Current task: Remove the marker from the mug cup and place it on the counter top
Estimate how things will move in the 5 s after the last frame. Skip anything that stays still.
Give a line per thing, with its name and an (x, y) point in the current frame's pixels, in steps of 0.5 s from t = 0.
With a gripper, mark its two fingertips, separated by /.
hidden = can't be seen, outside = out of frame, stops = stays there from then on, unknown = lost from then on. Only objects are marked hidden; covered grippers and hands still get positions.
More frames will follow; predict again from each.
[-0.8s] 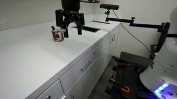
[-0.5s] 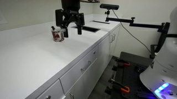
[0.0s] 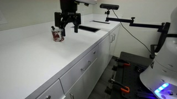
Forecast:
gripper: (75, 33)/(64, 36) (67, 30)/(58, 34) (57, 28)/(48, 31) (55, 28)/(46, 31) (55, 29)/(46, 32) (54, 30)/(49, 32) (52, 29)/(50, 30) (52, 30)/(49, 31) (53, 29)/(47, 32) (54, 27)/(48, 29) (54, 27)/(50, 28)

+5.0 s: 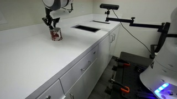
white marker with black cap: (54, 32) (54, 31) (54, 30) (54, 28) (55, 26) (55, 24) (53, 32) (56, 31) (48, 40) (41, 47) (42, 51)
gripper: (54, 27)/(50, 28) (54, 28)/(52, 28) (52, 26)/(50, 27) (52, 21)/(50, 21) (54, 15)/(52, 15) (54, 6)/(52, 6) (52, 33)/(49, 34) (58, 23)/(56, 21) (51, 34)/(47, 33) (46, 44)/(44, 43) (48, 44)/(42, 43)

